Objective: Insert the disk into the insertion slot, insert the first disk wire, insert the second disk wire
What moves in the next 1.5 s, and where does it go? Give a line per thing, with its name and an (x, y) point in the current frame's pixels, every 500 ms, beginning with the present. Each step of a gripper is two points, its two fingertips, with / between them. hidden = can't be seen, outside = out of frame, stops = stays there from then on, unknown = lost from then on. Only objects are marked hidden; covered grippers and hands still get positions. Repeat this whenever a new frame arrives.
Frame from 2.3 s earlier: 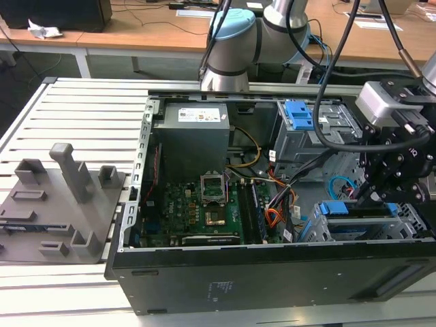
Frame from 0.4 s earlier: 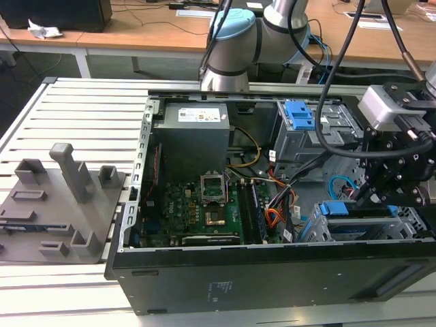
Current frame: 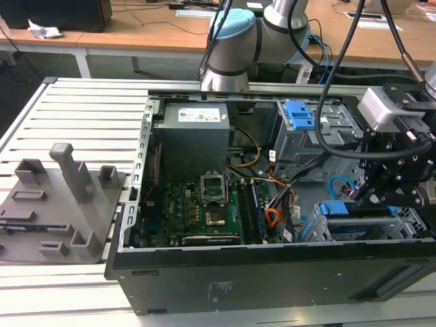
gripper: (358, 200)/(360, 204) (357, 200)/(359, 206) (363, 188)/(368, 196) (370, 181)/(370, 181)

